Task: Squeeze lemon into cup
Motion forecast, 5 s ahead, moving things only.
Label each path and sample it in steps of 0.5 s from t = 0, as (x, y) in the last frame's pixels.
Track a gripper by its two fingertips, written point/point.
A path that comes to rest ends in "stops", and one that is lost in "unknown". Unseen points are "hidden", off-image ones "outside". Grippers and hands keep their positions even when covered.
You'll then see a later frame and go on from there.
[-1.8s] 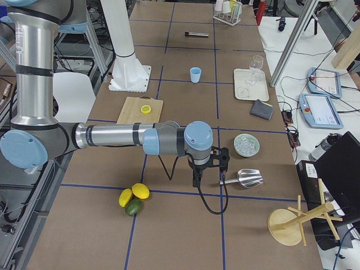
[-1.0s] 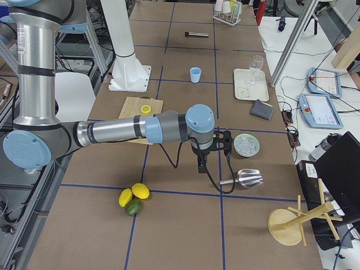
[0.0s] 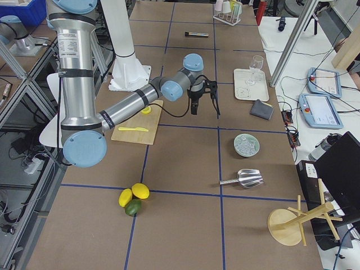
robot's left gripper: outside (214, 3)/(212, 8) (213, 6)/(211, 11) stops
robot's right gripper: (198, 101)/(196, 115) (177, 88)/(174, 101) (159, 94)/(156, 106) (151, 100)/(149, 111) (151, 101)/(149, 112) (151, 102)/(148, 112) (150, 103)/(148, 113) (149, 103)/(147, 113) stops

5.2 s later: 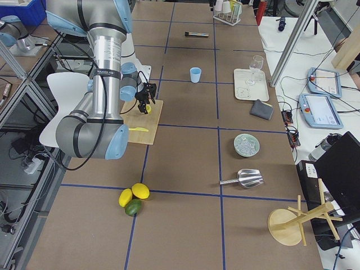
yellow lemon slice: (146, 109) (146, 109) (146, 109) (146, 109) (147, 108) (147, 107) (148, 106) (149, 103) (152, 101) (159, 94) (171, 83)
robot's right gripper: (148, 105)/(147, 113) (147, 106)/(145, 115) (145, 106)/(143, 115) (144, 105)/(142, 115) (144, 106)/(142, 115) (144, 107)/(143, 113) (144, 104)/(143, 109) (146, 102)/(145, 104) (149, 99)/(148, 101) (153, 96)/(152, 98) (158, 85)/(158, 86)

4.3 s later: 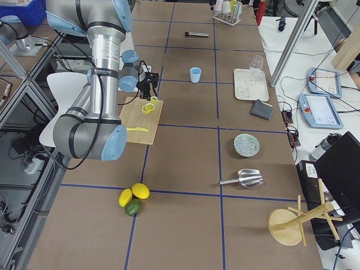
yellow lemon slice: (154, 100) (165, 88) (177, 77) (189, 66) (193, 66) (196, 66) hidden hidden hidden hidden hidden
robot's left gripper: (213, 5)/(211, 10) (214, 5)/(211, 10) (214, 5)/(211, 10) (214, 5)/(211, 10) (214, 5)/(211, 10) (214, 5)/(211, 10) (214, 5)/(211, 10) (214, 5)/(211, 10) (214, 5)/(211, 10) (213, 7)/(211, 12) (208, 17)/(206, 22)
robot's right gripper: (151, 97)/(150, 99) (155, 92)/(155, 93) (165, 75)/(165, 77) (186, 64)/(186, 65) (196, 63)/(196, 64) (195, 65)/(194, 66) (191, 66)/(191, 68) (191, 65)/(189, 70) (193, 61)/(189, 71) (199, 67)/(195, 77) (206, 77)/(206, 88)

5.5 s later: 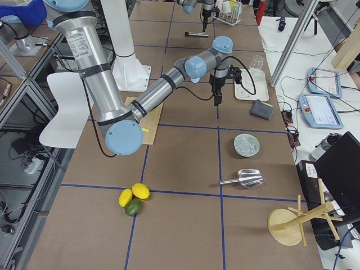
steel muddler with black tip: (196, 35) (196, 35) (196, 35) (197, 35) (197, 34) (202, 28) (208, 22) (215, 15) (216, 14) (217, 13) (211, 24)
robot's left gripper: (203, 26)/(203, 32) (201, 30)/(201, 35) (201, 31)/(200, 36) (201, 32)/(200, 37) (201, 35)/(201, 36) (205, 29)/(205, 31) (216, 13)/(215, 15) (220, 10)/(219, 12) (223, 7)/(221, 8) (222, 6)/(220, 7) (212, 20)/(211, 21)
robot's right gripper: (213, 92)/(215, 105) (213, 98)/(216, 112) (214, 99)/(217, 113) (215, 98)/(217, 112) (215, 98)/(217, 112) (214, 97)/(217, 111) (214, 96)/(216, 111) (214, 97)/(217, 111) (216, 100)/(218, 114) (220, 108)/(221, 123) (218, 118)/(219, 133)

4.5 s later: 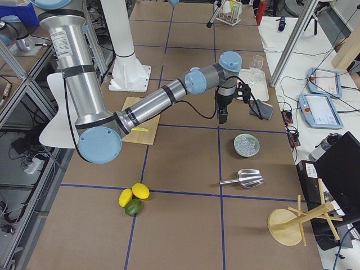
steel muddler with black tip: (217, 13) (210, 25) (204, 36) (198, 48) (198, 53) (198, 57) (198, 61) (198, 64) (199, 62) (205, 48) (208, 36)
robot's left gripper: (222, 7)/(220, 7) (212, 21)/(210, 22) (203, 38)/(202, 39) (201, 43)/(199, 45) (201, 49)/(200, 50) (202, 52)/(200, 54) (202, 56)/(200, 58) (201, 59)/(200, 61) (202, 56)/(200, 58) (207, 41)/(205, 43) (212, 32)/(209, 33)
robot's right gripper: (220, 108)/(222, 123) (218, 119)/(219, 134) (211, 134)/(212, 151) (210, 136)/(211, 153) (210, 136)/(212, 153) stops

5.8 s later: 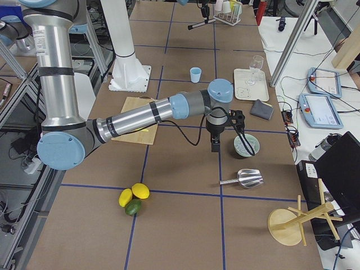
steel muddler with black tip: (201, 24) (202, 26) (202, 28) (200, 32) (197, 38) (196, 40) stops
robot's left gripper: (207, 24)/(206, 25) (205, 23)/(205, 25) (207, 25)/(207, 27) (203, 34)/(203, 36) (200, 39)/(200, 41) (200, 39)/(200, 43) (202, 34)/(202, 41) (212, 19)/(212, 25) (217, 5)/(215, 12) (214, 3)/(211, 10) (213, 4)/(210, 10)

